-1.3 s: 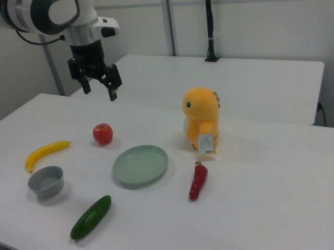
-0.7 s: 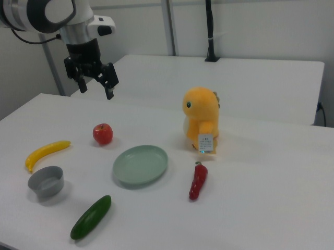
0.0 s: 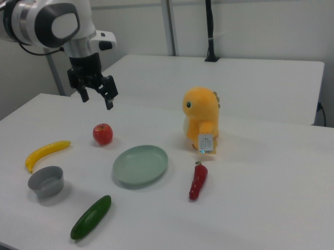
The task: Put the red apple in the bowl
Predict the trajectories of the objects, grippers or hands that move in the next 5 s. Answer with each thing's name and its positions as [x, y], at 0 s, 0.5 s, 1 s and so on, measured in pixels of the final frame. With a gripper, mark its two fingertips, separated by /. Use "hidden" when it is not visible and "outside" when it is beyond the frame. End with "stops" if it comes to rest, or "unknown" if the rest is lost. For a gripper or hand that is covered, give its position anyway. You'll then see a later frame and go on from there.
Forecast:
red apple: [103, 134] [103, 134] [103, 134] [103, 134] [103, 134] [99, 131] [95, 128] [92, 125] [69, 140] [45, 156] [38, 169]
gripper: [110, 108]/[88, 102] [114, 103]/[93, 98] [113, 111]/[93, 107] [109, 123]/[89, 119] [112, 128]/[93, 126] [115, 132]/[97, 131] [115, 130]/[99, 129] [102, 122]/[87, 122] [73, 136]/[55, 139] [53, 151]/[33, 155] [45, 159]/[25, 163]

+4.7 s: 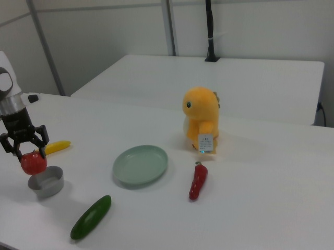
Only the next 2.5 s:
red apple: [34, 163] [41, 173] [44, 179] stops
gripper: [44, 157]/[24, 162] [47, 159]/[25, 164] [50, 158]/[24, 163] [68, 133]/[45, 134] [101, 107]/[81, 104] [110, 108]/[90, 104]

